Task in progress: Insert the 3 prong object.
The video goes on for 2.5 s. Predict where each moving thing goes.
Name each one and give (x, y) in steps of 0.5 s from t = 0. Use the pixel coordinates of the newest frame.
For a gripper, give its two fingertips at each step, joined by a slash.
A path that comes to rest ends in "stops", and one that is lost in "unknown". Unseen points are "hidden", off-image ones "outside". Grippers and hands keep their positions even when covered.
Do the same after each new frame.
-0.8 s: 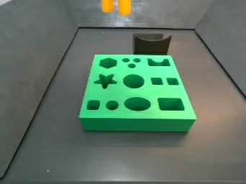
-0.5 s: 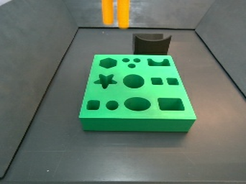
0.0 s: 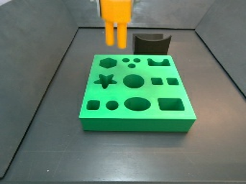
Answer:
orange three-prong object: (116, 18) (120, 35) (130, 42) (134, 42) (133, 44) (132, 46)
robot gripper: (99, 15)/(132, 14) (105, 33)/(134, 35) (116, 40)/(144, 41) (121, 38)/(146, 43) (120, 38)/(144, 46) (119, 40)/(143, 48)

